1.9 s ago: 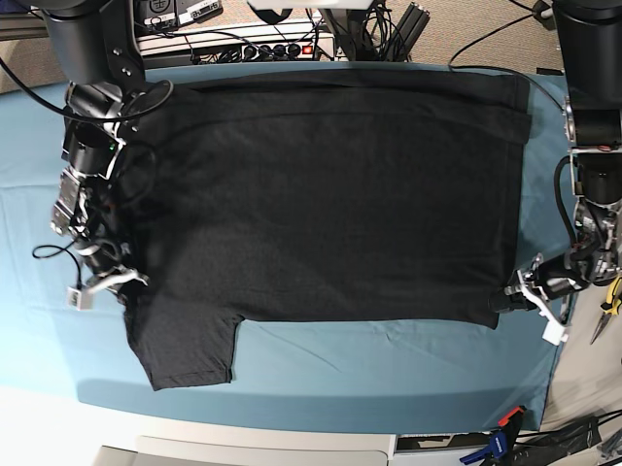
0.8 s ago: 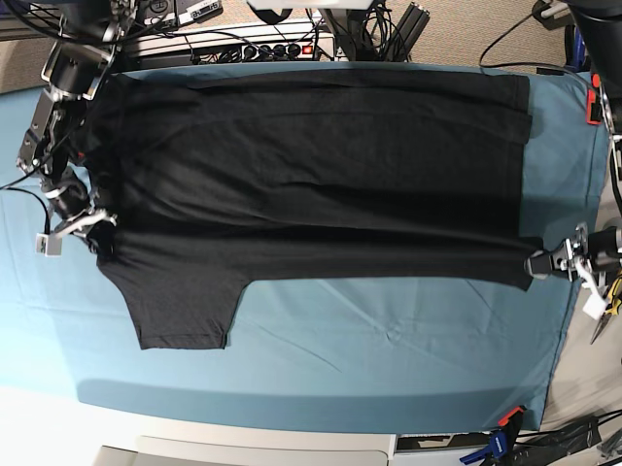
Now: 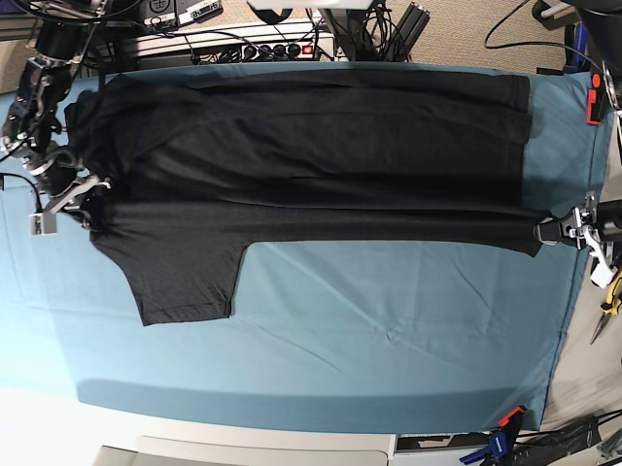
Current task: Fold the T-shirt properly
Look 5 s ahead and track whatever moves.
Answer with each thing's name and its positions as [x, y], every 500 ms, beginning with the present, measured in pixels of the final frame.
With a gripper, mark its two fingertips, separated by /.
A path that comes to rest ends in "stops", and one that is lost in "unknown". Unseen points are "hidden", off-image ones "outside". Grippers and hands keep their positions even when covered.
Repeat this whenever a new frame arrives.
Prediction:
black T-shirt: [292, 168] [291, 165] [289, 162] [288, 151] [288, 150] [289, 150] [289, 150] [289, 150] [291, 148] [292, 146] [295, 143]
robot's left gripper: [542, 239]/[541, 239] [542, 232]/[542, 232] [528, 203]/[527, 203] [542, 197]/[541, 197] [541, 191]/[535, 190] [545, 198]/[532, 196] stops
robot's right gripper: [106, 220]/[105, 220] [114, 210]/[112, 210] [119, 200]/[118, 200] [101, 196]/[99, 197] [102, 186]/[99, 187] [95, 219]/[74, 220] [130, 277]/[113, 268] [164, 292]/[147, 283] [169, 285]/[168, 284] [166, 287]/[165, 287] [192, 232]/[191, 233]

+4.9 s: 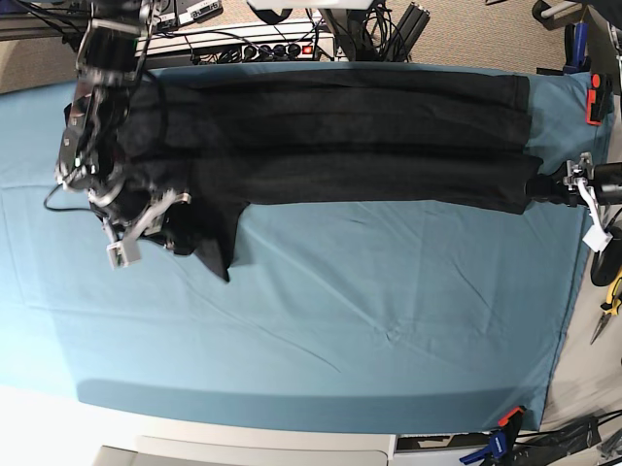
robot's left gripper: [545, 199]/[532, 197] [545, 200]/[532, 198] [545, 201]/[532, 199] [534, 206]/[521, 204] [534, 205]/[521, 203] [534, 205]/[521, 202] [531, 204]/[519, 202] [530, 211]/[518, 210] [550, 171]/[538, 173] [544, 161]/[533, 163] [534, 153]/[524, 155]
robot's right gripper: [188, 243]/[186, 243] [207, 164]/[205, 165] [223, 122]/[221, 123] [247, 142]/[245, 143] [261, 106]/[259, 107] [254, 98]/[252, 99] [263, 83]/[246, 93] [276, 107]/[256, 121] [266, 119]/[244, 133] [256, 133]/[234, 147] [252, 135]/[229, 148]

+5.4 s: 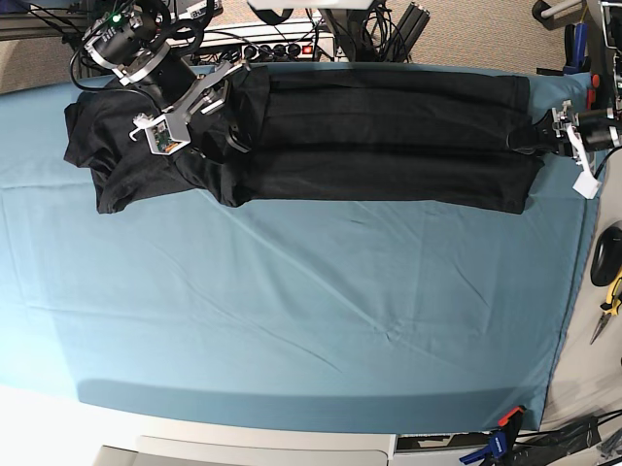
black T-shirt: [300, 136] [300, 136] [300, 136] [298, 136] [294, 135] [274, 135] [251, 135] [239, 135] [234, 135] stops
robot's left gripper: [525, 146]/[514, 144] [504, 153]/[494, 152] [499, 149]/[497, 149] [499, 150]/[498, 149] [484, 132]/[483, 131] [444, 160]/[442, 158] [359, 136]/[358, 133] [324, 159]/[322, 156] [287, 150]/[285, 147] [281, 169]/[279, 166] [269, 170]/[266, 168]
robot's right gripper: [252, 135]/[229, 148] [252, 135]/[229, 148] [252, 135]/[229, 148] [210, 164]/[185, 172] [109, 153]/[87, 149] [109, 157]/[89, 152] stops

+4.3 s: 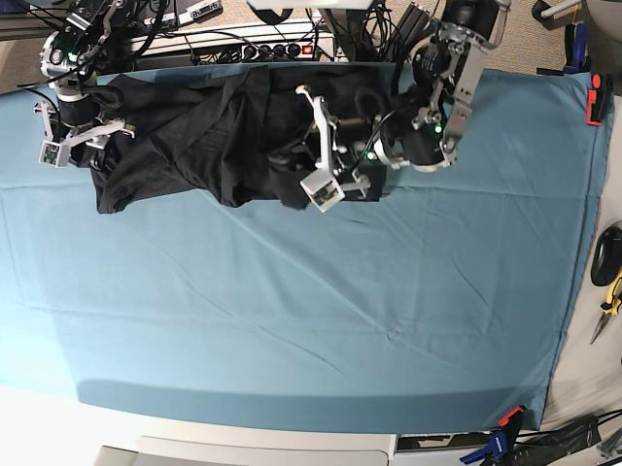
robot's left gripper: [278, 159]/[276, 156] [273, 170]/[271, 167] [268, 168]/[262, 159] [266, 165]/[251, 140] [331, 204]/[331, 204] [327, 199]/[326, 199] [296, 184]/[296, 183] [259, 170]/[259, 169] [222, 162]/[221, 161] [215, 176]/[215, 174] [343, 176]/[342, 175]

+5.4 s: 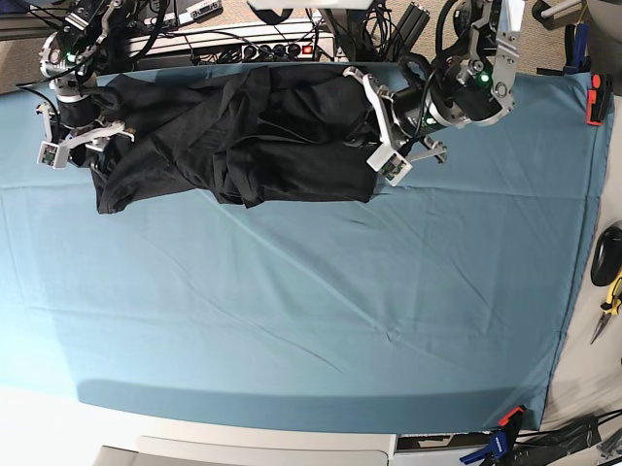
robot's left gripper: [352, 144]/[351, 143] [344, 141]/[343, 140] [341, 144]/[340, 144] [297, 129]/[296, 128] [242, 102]/[241, 100] [293, 145]/[292, 144] [298, 141]/[296, 140] [294, 138]/[293, 137] [219, 83]/[218, 82] [264, 135]/[263, 133] [276, 132]/[275, 131]

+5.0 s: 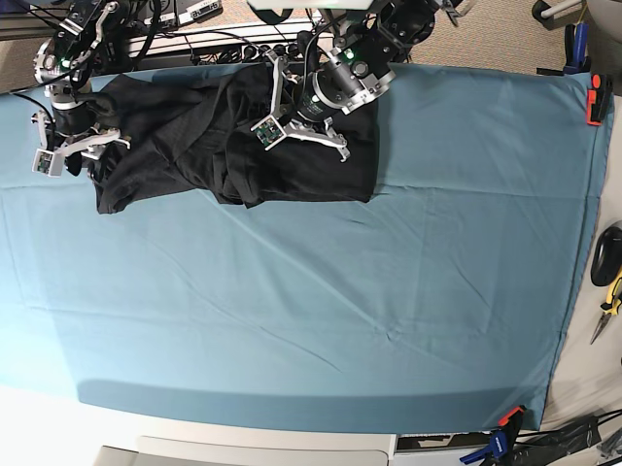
black T-shirt: [228, 135] [228, 135] [228, 135] [228, 135] [230, 135] [238, 135] [254, 134] [271, 134] [291, 136] stops
robot's left gripper: [276, 132]/[275, 131] [284, 146]/[283, 145] [222, 99]/[221, 98] [234, 101]/[227, 86] [250, 104]/[237, 76] [250, 102]/[237, 74] [299, 155]/[279, 127] [424, 190]/[398, 170] [443, 195]/[417, 174] stops
robot's right gripper: [108, 171]/[89, 166] [108, 171]/[89, 166] [109, 173]/[90, 167] [58, 190]/[27, 179] [98, 174]/[83, 159] [135, 172]/[121, 163] [139, 157]/[138, 157] [205, 162]/[203, 163] [295, 170]/[291, 171] [310, 164]/[306, 166] [361, 142]/[339, 163]

